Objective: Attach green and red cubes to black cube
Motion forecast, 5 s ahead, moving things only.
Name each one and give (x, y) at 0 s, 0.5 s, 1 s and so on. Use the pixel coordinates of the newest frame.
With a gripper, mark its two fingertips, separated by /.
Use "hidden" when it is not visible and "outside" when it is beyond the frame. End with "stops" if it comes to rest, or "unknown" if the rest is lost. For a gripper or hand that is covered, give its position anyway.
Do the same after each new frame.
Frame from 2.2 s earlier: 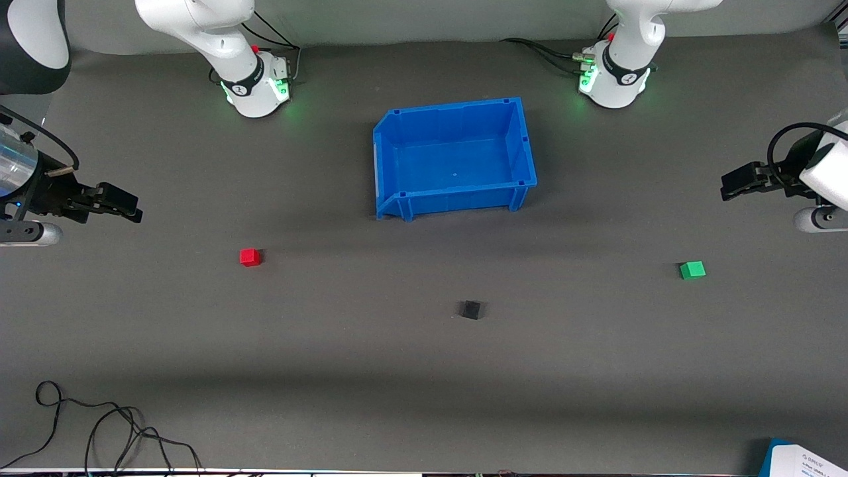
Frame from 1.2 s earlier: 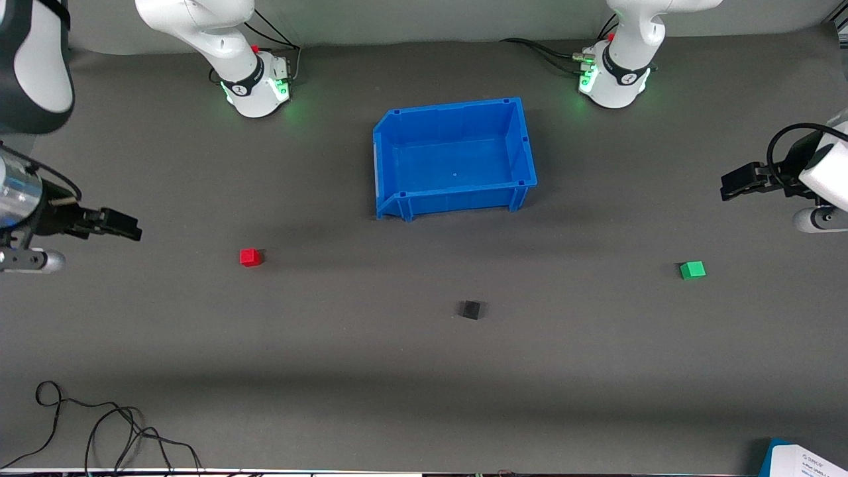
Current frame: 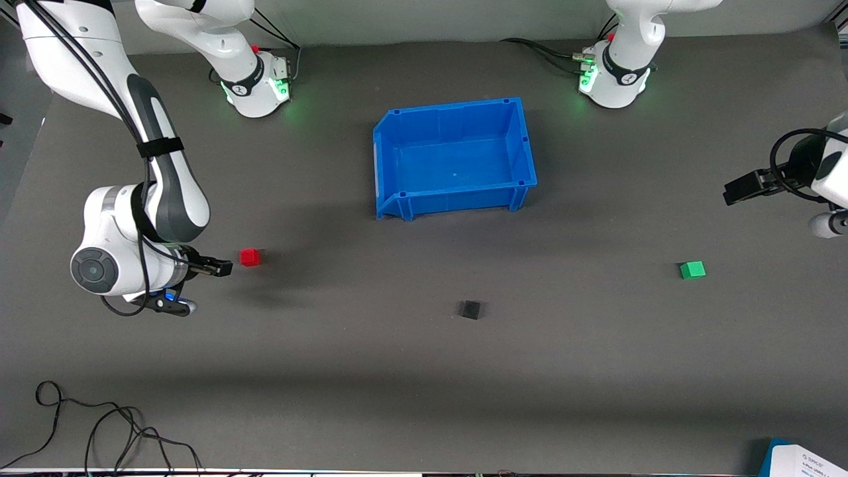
red cube: (250, 257) (250, 257) (250, 257) (250, 257) (250, 257) (262, 265) (291, 277) (351, 295) (403, 311) (422, 310) (441, 308)
robot's left gripper: (729, 199)/(785, 186) (765, 204)/(806, 170) (836, 212)/outside (834, 274)/(816, 227) (780, 295)/(761, 255) (746, 291)/(732, 254) (713, 302)/(701, 268) (709, 300)/(697, 268) (719, 291)/(708, 258) (707, 285)/(698, 253) (695, 282)/(690, 259)
robot's right gripper: (198, 257)/(227, 265) (206, 270)/(240, 273) (224, 267)/(254, 267) (233, 265)/(262, 264) (244, 265)/(257, 265) (254, 262)/(266, 264) (284, 277)/(294, 286) (349, 294)/(352, 308) (403, 309)/(403, 324) (439, 300)/(438, 315) (449, 302)/(448, 316)

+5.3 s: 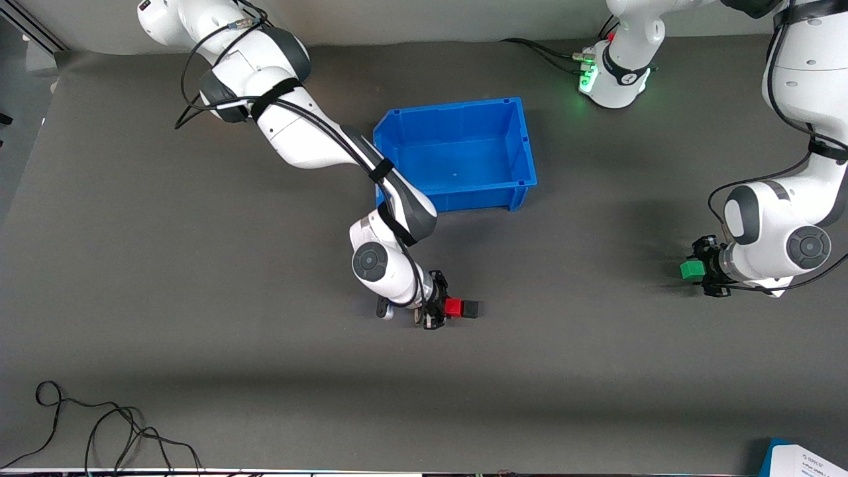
green cube: (693, 270) (697, 273) (702, 276) (666, 283) (595, 287) (536, 288) (510, 292) (494, 298) (481, 303) stops
robot's left gripper: (697, 282)/(692, 259) (696, 277)/(693, 264) (708, 281)/(704, 267) (670, 292)/(666, 277) (603, 297)/(599, 282) (540, 295)/(538, 280) (502, 312)/(501, 298) (490, 309)/(489, 296) (485, 312)/(485, 294) (503, 323)/(501, 288) (572, 330)/(572, 289)
robot's right gripper: (449, 302)/(448, 317) (447, 303)/(446, 318) (446, 304)/(445, 318) (442, 301)/(441, 316) (442, 301)/(441, 316) (442, 301)/(441, 316) (442, 301)/(442, 316) (443, 301)/(443, 315) (445, 300)/(445, 315) (445, 296)/(445, 320) (410, 285)/(423, 320)

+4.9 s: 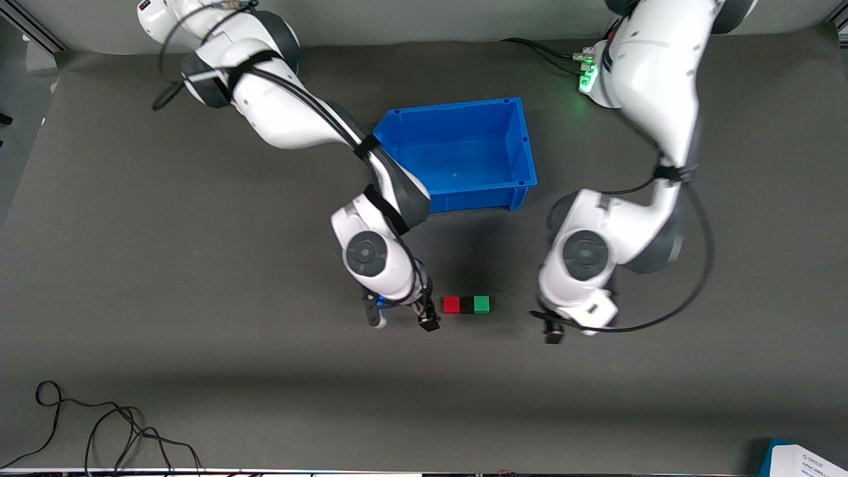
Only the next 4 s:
robot's left gripper: (550, 331)/(549, 292) (639, 319)/(644, 274) (729, 265)/(748, 220) (753, 204)/(801, 173) (786, 167)/(846, 156) (804, 168)/outside (782, 173)/(837, 166) (754, 178)/(815, 173) unknown
robot's right gripper: (426, 284)/(435, 319) (349, 287)/(372, 317) (249, 277)/(282, 296) (168, 257)/(207, 264) (116, 241)/(165, 244) (121, 232)/(171, 233) (107, 221)/(156, 221) (115, 212)/(164, 212) unknown

